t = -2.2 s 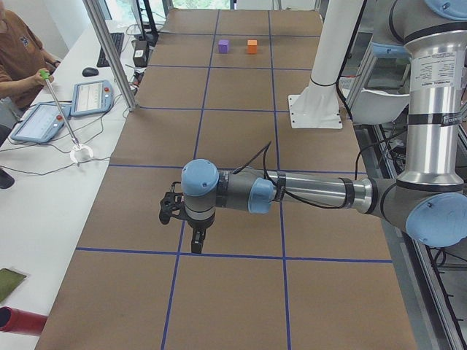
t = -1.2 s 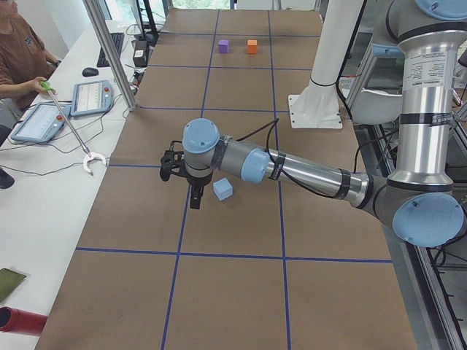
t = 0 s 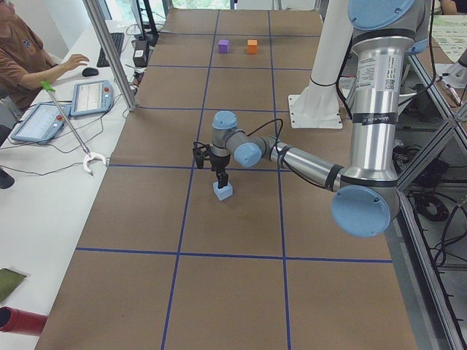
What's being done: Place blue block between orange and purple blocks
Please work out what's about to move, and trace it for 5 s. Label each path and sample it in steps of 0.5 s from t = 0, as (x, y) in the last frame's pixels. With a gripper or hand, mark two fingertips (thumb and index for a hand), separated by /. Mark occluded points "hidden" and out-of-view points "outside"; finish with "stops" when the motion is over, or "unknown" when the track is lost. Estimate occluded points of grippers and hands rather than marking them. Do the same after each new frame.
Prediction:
light blue block: (223, 189) (223, 189) (223, 189) (223, 188) (223, 176) (221, 137) (220, 104) (219, 95) (220, 98) (220, 101) (221, 104)
person's hand: (85, 64)/(89, 59) (87, 66)/(92, 64) (89, 68)/(96, 68) (91, 69)/(98, 71) (91, 69)/(98, 71) (91, 69)/(98, 71) (91, 69)/(98, 71) (90, 69)/(98, 71) (90, 69)/(96, 71) stops
robot's left gripper: (220, 188)/(214, 172) (224, 195)/(218, 180) (228, 196)/(222, 182) (229, 196)/(225, 184) (229, 184)/(227, 176) (221, 137)/(219, 130) (226, 107)/(225, 100) (223, 100)/(222, 94) (224, 101)/(224, 95) (224, 105)/(225, 99) (225, 108)/(226, 101)
robot's right gripper: (236, 6)/(237, 2) (236, 6)/(237, 2) (236, 6)/(237, 2) (235, 5)/(236, 1) (235, 3)/outside (235, 0)/outside outside outside outside outside outside

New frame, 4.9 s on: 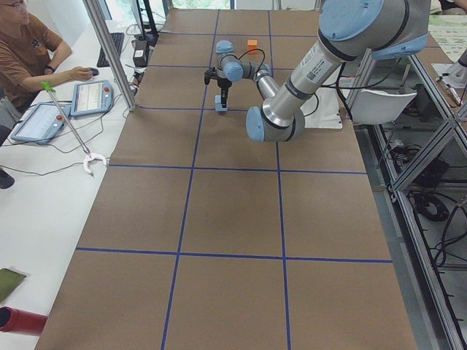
light blue block: (221, 104) (222, 106) (223, 106) (223, 106) (223, 106) (223, 106) (223, 106) (223, 106) (222, 100) (221, 83) (220, 66)
robot's left gripper: (224, 108)/(225, 102) (219, 105)/(221, 95) (206, 103)/(209, 92) (183, 128)/(189, 115) (165, 158)/(175, 142) (163, 170)/(174, 153) (163, 171)/(174, 154) (163, 171)/(174, 154) (166, 175)/(176, 158) (166, 176)/(177, 159) (169, 195)/(181, 177)
robot's right gripper: outside (208, 2)/outside (212, 22)/(216, 18) (212, 48)/(216, 42) (211, 87)/(215, 78) (214, 100)/(217, 91) (220, 105)/(222, 95) (224, 110)/(226, 100) (221, 111)/(223, 102) (217, 102)/(218, 96) (217, 66)/(220, 61)

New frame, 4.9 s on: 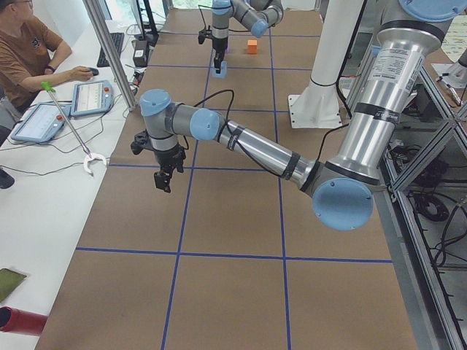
light blue block: (220, 69) (221, 50) (223, 31) (226, 27) (230, 34) (233, 40) (236, 44) stops
robot's left gripper: (168, 192)/(180, 173) (169, 209)/(181, 189) (178, 229)/(188, 207) stops
robot's right gripper: (217, 72)/(220, 67) (216, 38)/(217, 33) (223, 27)/(222, 22) (226, 31)/(226, 27) (230, 40)/(231, 36) (235, 45)/(236, 41) (236, 49)/(237, 45) (237, 51)/(237, 47) (237, 52)/(237, 47) (235, 51)/(235, 44) (231, 42)/(233, 35)

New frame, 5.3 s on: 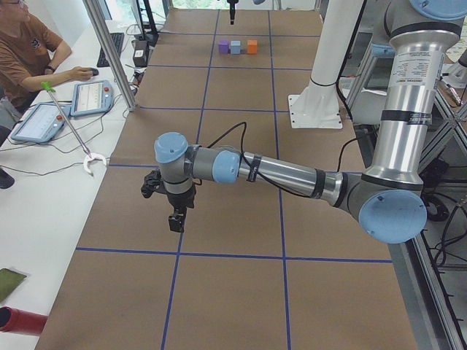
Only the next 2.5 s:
person's hand: (88, 70)/(93, 72) (85, 67)/(90, 70) (82, 65)/(87, 68) (78, 62)/(83, 66) (75, 56)/(80, 60) (74, 55)/(80, 60)
robot's left gripper: (181, 231)/(191, 209) (185, 235)/(194, 213) (191, 251)/(201, 226) (200, 266)/(208, 239) stops
robot's right gripper: (232, 28)/(233, 21) (237, 7)/(235, 1) stops

